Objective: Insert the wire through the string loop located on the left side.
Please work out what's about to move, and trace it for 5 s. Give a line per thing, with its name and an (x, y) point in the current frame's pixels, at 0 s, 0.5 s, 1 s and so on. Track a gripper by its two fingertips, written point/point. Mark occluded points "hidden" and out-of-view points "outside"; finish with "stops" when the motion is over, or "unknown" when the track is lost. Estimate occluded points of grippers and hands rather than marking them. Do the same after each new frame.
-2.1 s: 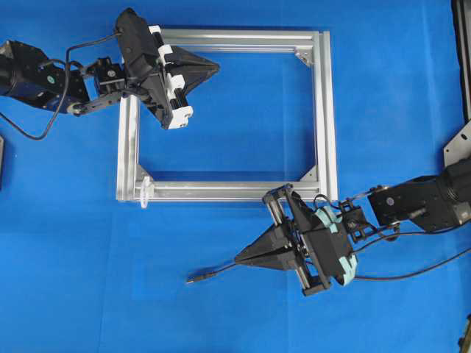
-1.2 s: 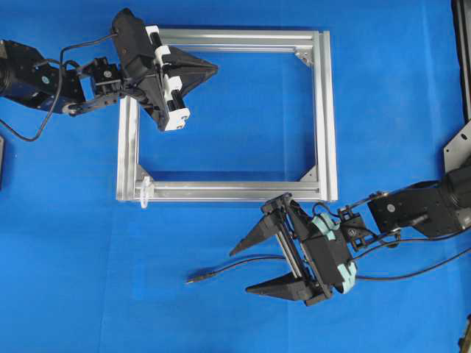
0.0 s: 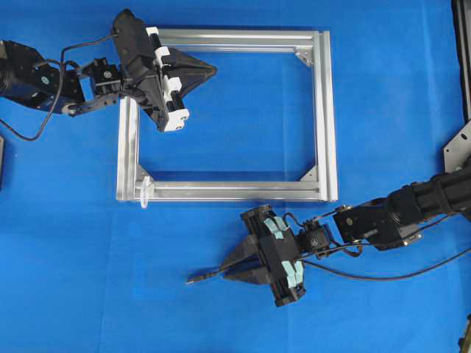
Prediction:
black wire with plug: (330, 272) (331, 272) (330, 271) (330, 270) (330, 270) (330, 265) (329, 232) (326, 216) (315, 228) (306, 232) (306, 232)
robot's right gripper: (225, 282)/(221, 271) (223, 276)/(223, 275) (223, 275)/(222, 274) (223, 274)/(223, 274) (223, 274)/(223, 274) (223, 274)/(223, 274) (224, 217)/(224, 216) (227, 183)/(227, 182) (199, 190)/(199, 190) (185, 194)/(185, 193) (184, 193)/(184, 192)

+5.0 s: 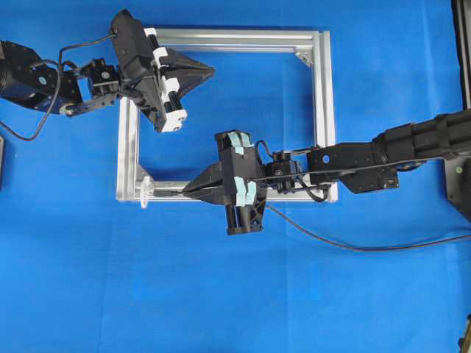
black wire with plug: (306, 232) (306, 232) (306, 232) (303, 231) (293, 230) (289, 230) stops
robot's left gripper: (212, 72)/(213, 75) (212, 72)/(213, 75) (212, 72)/(213, 75) (212, 72)/(213, 75) (212, 72)/(213, 75) (212, 72)/(213, 75) (182, 81)/(183, 84) (109, 89)/(110, 92) (102, 126)/(102, 129) (87, 181)/(86, 184) (92, 167)/(83, 201)
robot's right gripper: (184, 193)/(184, 192) (185, 194)/(185, 193) (185, 194)/(185, 193) (179, 193)/(179, 193) (154, 195)/(154, 194) (150, 196)/(150, 195) stops

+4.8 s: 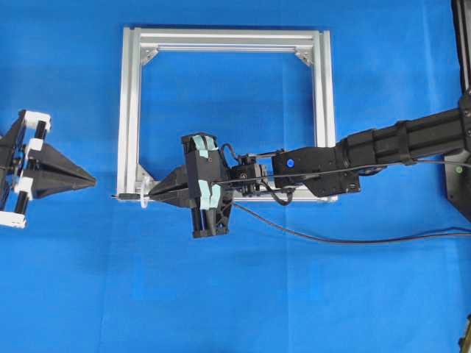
black wire with plug: (288, 230) (288, 230) (288, 230) (288, 230) (289, 231) (289, 235) (289, 236) (286, 237) (269, 234) (257, 228) (252, 226)
robot's left gripper: (88, 181)/(86, 187) (94, 159)/(81, 211) (125, 174)/(114, 223) (136, 183)/(125, 231) (135, 185)/(125, 229) (131, 201)/(130, 208) (131, 201)/(130, 208) (131, 202)/(129, 209) (97, 197)/(95, 204) (60, 187)/(58, 195) (58, 183)/(56, 191)
robot's right gripper: (150, 196)/(150, 195) (150, 196)/(150, 195) (150, 196)/(150, 195) (150, 196)/(150, 195) (150, 196)/(150, 195) (150, 199)/(150, 198) (151, 201)/(151, 194) (165, 217)/(165, 171) (169, 216)/(169, 171) stops

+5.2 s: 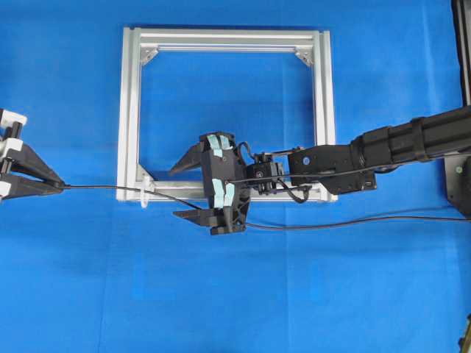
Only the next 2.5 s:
black wire with plug: (252, 226) (263, 225) (267, 225) stops
robot's left gripper: (59, 183)/(56, 191) (65, 167)/(53, 207) (63, 165)/(51, 205) (60, 159)/(46, 202) stops
robot's right gripper: (170, 216)/(169, 171) (169, 216)/(169, 171) (164, 210)/(163, 162) (162, 198)/(161, 145) stops

